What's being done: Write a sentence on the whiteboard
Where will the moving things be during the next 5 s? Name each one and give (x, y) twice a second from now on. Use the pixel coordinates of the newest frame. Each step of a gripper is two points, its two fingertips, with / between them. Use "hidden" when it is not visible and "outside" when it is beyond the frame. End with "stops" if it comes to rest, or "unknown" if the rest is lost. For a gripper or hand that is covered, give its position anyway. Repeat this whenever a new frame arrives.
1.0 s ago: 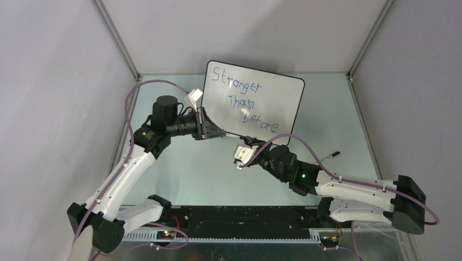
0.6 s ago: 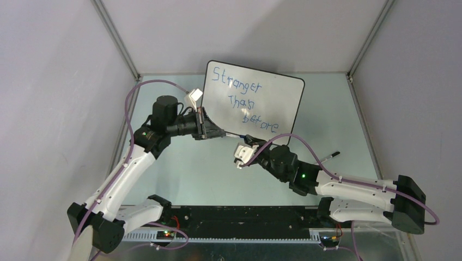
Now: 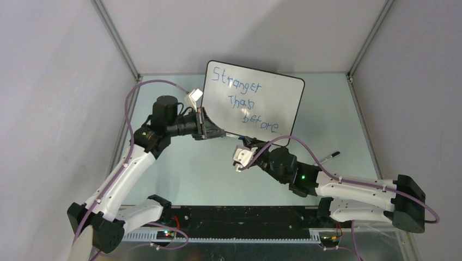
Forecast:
white marker with blue cap: (232, 136) (232, 136) (232, 138) (234, 141) (230, 143) hidden hidden hidden hidden (188, 149) (188, 149)
robot's left gripper: (224, 133)/(225, 133) (225, 131)/(225, 131) (231, 135)/(232, 135) (234, 139)/(235, 139) (228, 142)/(229, 142) (215, 139)/(216, 139) (206, 157)/(208, 157) (199, 151)/(200, 152) (180, 145)/(181, 144) (176, 151)/(186, 136) (157, 147)/(169, 131)
robot's right gripper: (244, 139)/(245, 138) (237, 134)/(238, 133) (240, 137)/(241, 136) (241, 142)/(241, 140) (243, 143)/(258, 120) (262, 146)/(277, 132) (269, 150)/(284, 138) (274, 149)/(289, 138) (273, 160)/(286, 152) (276, 158)/(290, 151) (301, 140)/(320, 146)

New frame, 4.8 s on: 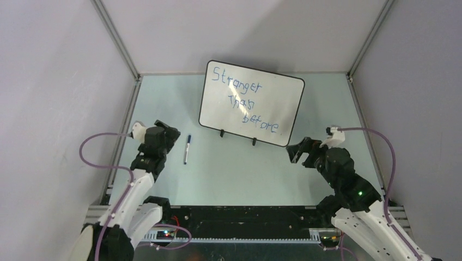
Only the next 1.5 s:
robot's left gripper: (163, 145)/(174, 129) (143, 143)/(156, 127) (140, 141)/(158, 131) (147, 130)/(167, 125)
robot's right gripper: (288, 147)/(307, 149) (328, 140)/(342, 155) (313, 134)/(331, 140) (308, 128)/(328, 131)

